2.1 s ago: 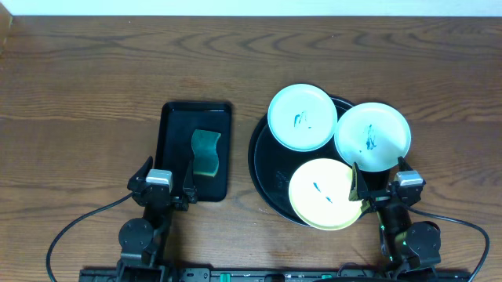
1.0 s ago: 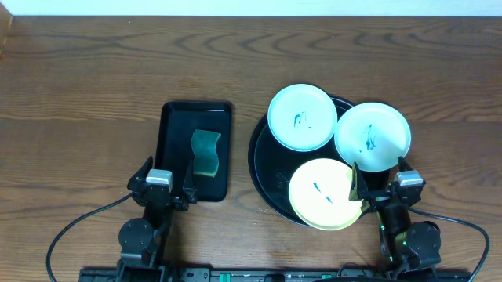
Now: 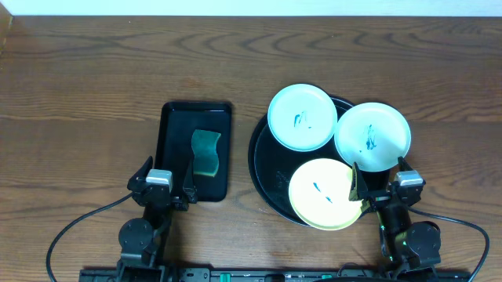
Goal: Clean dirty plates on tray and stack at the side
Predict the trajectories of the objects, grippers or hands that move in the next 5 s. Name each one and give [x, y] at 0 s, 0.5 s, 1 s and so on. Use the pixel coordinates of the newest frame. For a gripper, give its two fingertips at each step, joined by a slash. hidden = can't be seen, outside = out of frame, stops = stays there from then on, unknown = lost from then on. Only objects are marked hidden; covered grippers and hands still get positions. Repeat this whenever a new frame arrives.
robot's left gripper: [152, 158]/[190, 163] [157, 165]/[192, 167] [161, 162]/[197, 163] [172, 168]/[206, 169] [169, 132]/[200, 133] [191, 148]/[212, 151] [194, 151]/[214, 154] [197, 149]/[215, 152] [199, 150]/[217, 153] [204, 152]/[207, 153] [196, 152]/[214, 154]
robot's right gripper: [356, 164]/[398, 159] [354, 166]/[393, 164] [354, 171]/[393, 175] [348, 166]/[388, 168] stops

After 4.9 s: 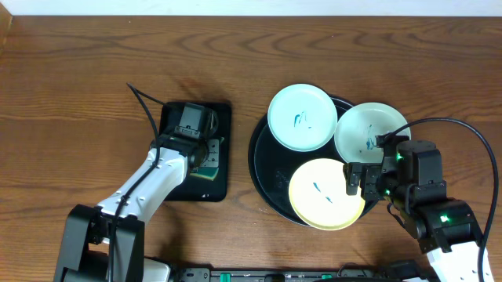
green and yellow sponge: [207, 157] [208, 157] [207, 157] [205, 163] [203, 169] [202, 170] [202, 170] [202, 170] [201, 155] [193, 122] [188, 126]
yellow plate: [326, 194] [326, 194] [326, 194] [326, 194] [326, 194] [320, 192] [313, 190] [306, 187] stops
robot's left gripper: [196, 151]/[214, 153] [199, 154]/[213, 156] [206, 156]/[208, 156] [199, 166]/[201, 167] [199, 167]/[201, 167] [199, 167]/[201, 167] [199, 167]/[201, 167] [199, 167]/[201, 167] [200, 150]/[202, 150] [189, 119]/[191, 119] [183, 123]/[185, 122]
robot's right gripper: [346, 167]/[385, 167] [346, 167]/[385, 167] [345, 168]/[384, 168] [345, 178]/[369, 178] [340, 177]/[360, 178] [337, 180]/[344, 180] [335, 178]/[343, 179] [338, 185]/[338, 185] stops

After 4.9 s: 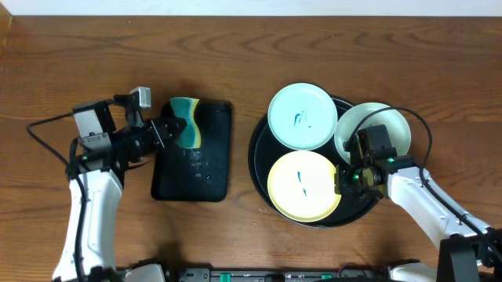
green and yellow sponge: [186, 122] [197, 143] [209, 158] [222, 159] [235, 154] [250, 134] [264, 141] [277, 156] [289, 171] [298, 177] [295, 177]
pale blue plate: [373, 137] [373, 137] [373, 137] [373, 137] [373, 137] [373, 137] [374, 140] [376, 143] stops
pale blue plate: [302, 117] [302, 117] [302, 117] [302, 117] [302, 117] [302, 117] [305, 115] [310, 114] stops
rectangular black tray: [194, 151] [194, 151] [194, 151] [200, 151] [211, 150] stops
robot's left gripper: [182, 121]/[183, 121] [191, 143]/[193, 143] [205, 155]/[207, 155] [226, 156]/[228, 156] [237, 151]/[239, 151] [246, 129]/[248, 129] [293, 168]/[295, 169] [306, 191]/[308, 192] [286, 168]/[288, 169] [291, 162]/[293, 162] [289, 176]/[290, 177]

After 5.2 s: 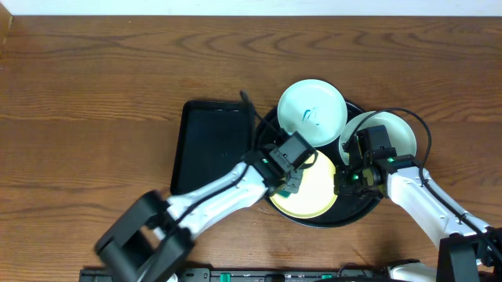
green and yellow sponge: [290, 175] [246, 150] [220, 154] [222, 154] [225, 147] [223, 148] [225, 148] [228, 146] [227, 150] [225, 154] [225, 154]
yellow plate: [302, 183] [302, 183] [302, 183] [302, 183] [302, 183] [302, 183] [302, 183] [302, 183] [302, 183] [307, 177] [320, 166]
robot's left gripper: [286, 173]/[288, 174] [236, 142]/[238, 142] [220, 153]/[222, 153] [221, 154]/[223, 154] [211, 144]/[230, 146] [220, 143]/[229, 144] [219, 140]/[227, 140] [215, 140]/[231, 140] [227, 148]/[229, 148] [222, 155]/[225, 155] [223, 154]/[225, 154]
robot's right gripper: [337, 186]/[337, 186] [337, 186]/[337, 186] [337, 186]/[337, 186] [338, 186]/[338, 186] [338, 186]/[338, 186] [338, 186]/[338, 186] [338, 186]/[338, 186] [338, 186]/[338, 186] [338, 186]/[338, 186] [339, 182]/[339, 182] [361, 162]/[361, 162]

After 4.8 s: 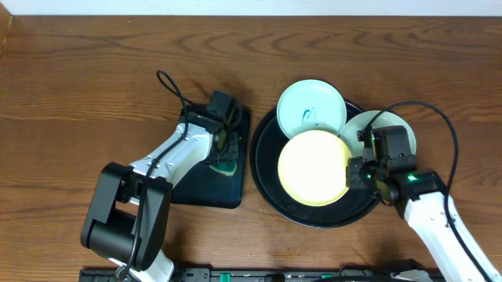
yellow plate: [315, 168] [326, 164] [330, 153] [335, 142] [339, 132] [438, 147] [445, 150] [429, 150] stops
pale blue plate: [377, 145] [377, 145] [377, 145] [377, 145] [377, 145] [377, 145] [377, 145] [377, 145] [377, 145] [378, 140] [359, 146]
robot's right gripper: [352, 168]/[352, 168] [363, 159]/[363, 159] [351, 145]/[351, 145] [343, 137]/[343, 137] [378, 135]/[378, 135] [468, 167]/[468, 167] [485, 198]/[485, 198] [451, 166]/[455, 171] [416, 140]/[425, 147] [412, 151]/[412, 151] [394, 153]/[394, 153]

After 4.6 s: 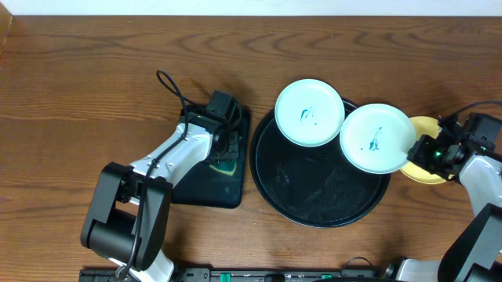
green and yellow sponge: [225, 154] [221, 151] [216, 147] [212, 143] [235, 149] [280, 158] [305, 181] [298, 177] [294, 171] stops
pale blue plate: [378, 139] [355, 148] [331, 157] [307, 167] [303, 182] [302, 182] [302, 182] [298, 179] [294, 175] stops
pale blue plate: [309, 113] [309, 113] [309, 113] [309, 113] [309, 113] [309, 113] [310, 113] [317, 113] [324, 114] stops
robot's left gripper: [223, 153]/[225, 153] [220, 152]/[221, 152] [210, 141]/[212, 140] [209, 143]/[211, 143] [232, 149]/[234, 150] [285, 155]/[287, 155] [306, 184]/[308, 185] [284, 172]/[286, 172] [294, 174]/[296, 175] [289, 175]/[291, 175] [286, 175]/[288, 176]
robot's right gripper: [411, 151]/[411, 151] [386, 153]/[386, 153] [346, 164]/[346, 164] [342, 167]/[342, 167] [338, 184]/[338, 184] [337, 181]/[337, 181] [338, 184]/[338, 184] [337, 186]/[337, 186] [332, 181]/[335, 181] [331, 175]/[335, 175] [332, 180]/[335, 181]

